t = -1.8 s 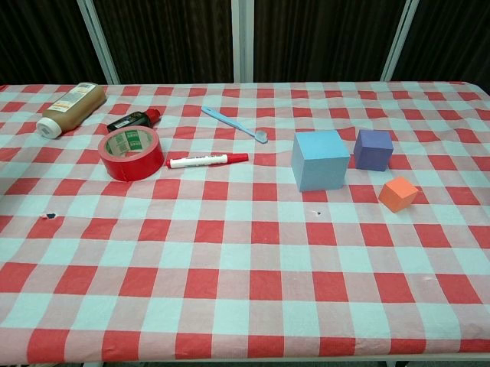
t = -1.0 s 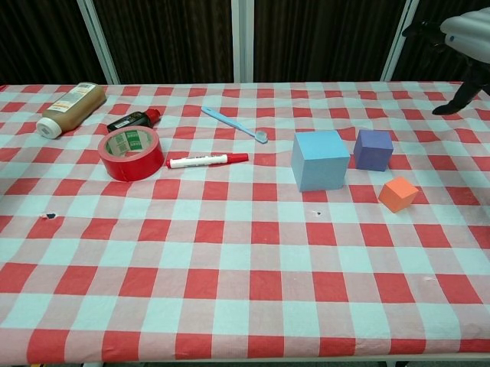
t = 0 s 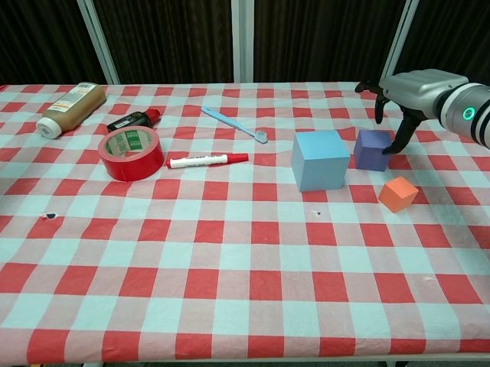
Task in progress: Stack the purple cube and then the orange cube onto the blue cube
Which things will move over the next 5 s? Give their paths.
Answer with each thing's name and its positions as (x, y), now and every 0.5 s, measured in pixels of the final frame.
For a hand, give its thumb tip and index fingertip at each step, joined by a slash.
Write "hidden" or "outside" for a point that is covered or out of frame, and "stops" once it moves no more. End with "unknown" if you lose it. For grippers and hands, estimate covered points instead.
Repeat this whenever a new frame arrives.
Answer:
purple cube: (373, 150) (373, 150) (377, 144) (374, 101) (357, 114) (340, 125) (334, 127) (331, 130) stops
five-fingered robot hand: (384, 152)/(378, 122) (374, 160)/(371, 135) (374, 151)/(374, 128) (373, 112)/(367, 82) (355, 124)/(350, 95) (337, 135)/(333, 105) (330, 136)/(328, 107) (327, 139)/(325, 110) (326, 137)/(317, 107) (405, 117)/(396, 73) (432, 171)/(421, 135)

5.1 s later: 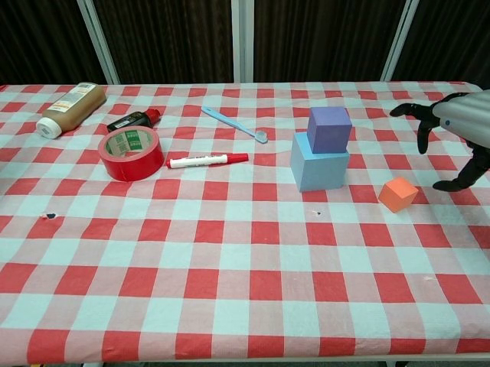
orange cube: (398, 194) (398, 194) (398, 194) (399, 195) (402, 191) (413, 138) (407, 70) (369, 74) (341, 94) (338, 102) (332, 106)
five-fingered robot hand: (434, 186)/(422, 153) (423, 198)/(406, 164) (410, 204)/(391, 171) (402, 206)/(389, 179) (402, 202)/(397, 179) (411, 148)/(410, 124) (403, 81)/(405, 53) (364, 83)/(367, 57) (334, 102)/(339, 79) (332, 109)/(338, 86) (325, 112)/(333, 89)

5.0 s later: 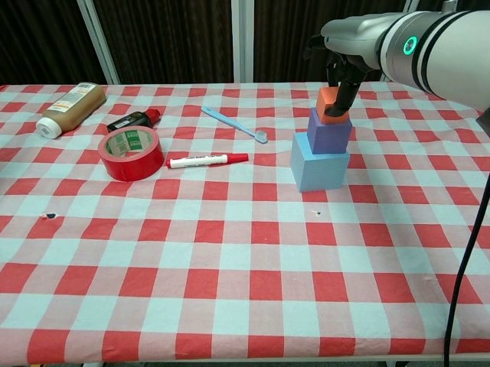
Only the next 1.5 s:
five-fingered robot hand: (325, 112)/(333, 89) (326, 111)/(331, 84) (330, 102)/(327, 64) outside

